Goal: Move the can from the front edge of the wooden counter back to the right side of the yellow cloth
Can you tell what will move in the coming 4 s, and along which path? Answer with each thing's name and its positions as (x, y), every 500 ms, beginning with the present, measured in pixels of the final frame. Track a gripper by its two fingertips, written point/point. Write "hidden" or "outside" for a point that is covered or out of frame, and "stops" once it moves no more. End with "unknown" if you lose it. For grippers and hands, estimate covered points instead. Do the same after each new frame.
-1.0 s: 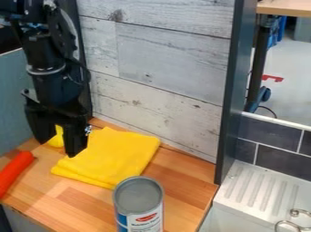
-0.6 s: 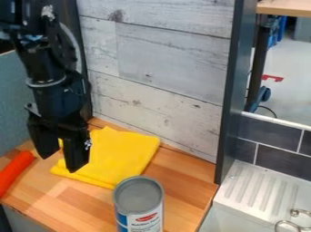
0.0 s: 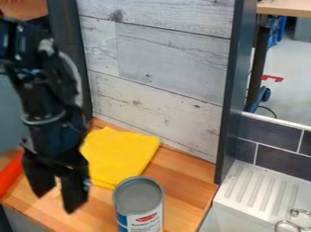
tin can: (139, 212) (139, 212) (139, 212) (142, 208) (151, 195) (164, 173) (157, 161) stops
black robot gripper: (41, 195)/(71, 211) (58, 217)/(92, 229) (79, 223)/(117, 230) (99, 230)/(138, 230) (120, 214)/(156, 221) (135, 185)/(167, 195) (131, 171)/(162, 180) (130, 173)/(160, 182) (108, 165)/(139, 178)

